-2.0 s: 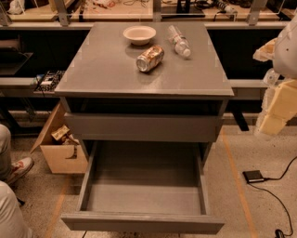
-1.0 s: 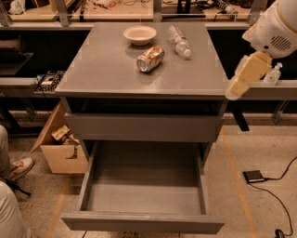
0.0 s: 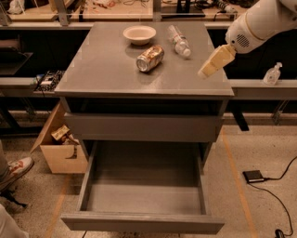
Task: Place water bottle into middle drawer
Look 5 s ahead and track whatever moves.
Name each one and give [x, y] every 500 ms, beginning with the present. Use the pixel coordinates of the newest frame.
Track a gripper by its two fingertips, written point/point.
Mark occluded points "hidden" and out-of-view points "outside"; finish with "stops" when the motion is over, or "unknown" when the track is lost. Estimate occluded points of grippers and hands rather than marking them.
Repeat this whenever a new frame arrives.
robot gripper with yellow fingers: [201, 76]/[201, 73] [199, 72]/[199, 68] [197, 68]/[197, 64] [193, 62]/[194, 58] [185, 54]/[187, 51] [178, 50]/[180, 46] [172, 49]/[174, 45] [169, 50]/[171, 46] [166, 51]/[169, 46] [170, 50]/[174, 43] [176, 49]/[181, 40]

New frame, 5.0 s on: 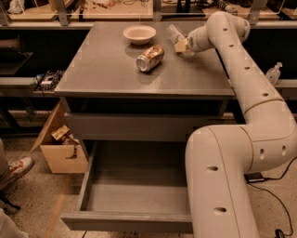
clear plastic water bottle: [180, 40] [186, 36] [187, 34] [194, 35] [207, 36] [214, 40] [211, 47] [206, 58] [195, 78] [184, 98] [179, 111]
robot gripper with yellow fingers: [176, 49]/[181, 40] [184, 46]/[189, 37] [186, 45]/[190, 36] [192, 47]/[198, 36] [205, 49]/[211, 38] [212, 55]/[219, 43] [210, 63]/[217, 50] [206, 73]/[213, 61] [198, 93]/[204, 80] [190, 114]/[195, 99] [187, 125]/[191, 110]

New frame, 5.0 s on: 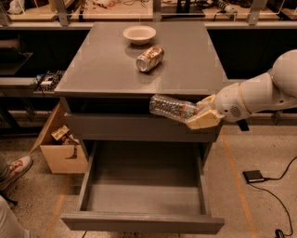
clear plastic water bottle: [179, 111] [172, 130] [165, 150] [160, 165] [157, 170] [154, 172] [149, 175] [145, 173] [142, 171] stops
robot gripper with yellow fingers: [187, 125]/[191, 110] [181, 143]/[184, 127] [174, 162]/[178, 144] [169, 176]/[172, 159] [167, 180]/[169, 164] [163, 182]/[165, 167] [157, 185]/[160, 170] [152, 183]/[156, 170] [148, 181]/[154, 169] stops

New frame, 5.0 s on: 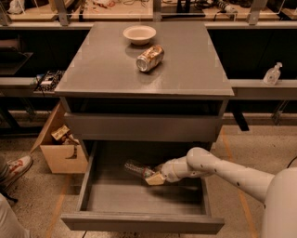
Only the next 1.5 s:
clear plastic water bottle: [142, 171] [142, 174] [142, 181] [142, 188]
robot gripper with yellow fingers: [147, 182]/[153, 169] [147, 185]/[155, 169] [147, 192]/[161, 166] [156, 191]/[173, 163]

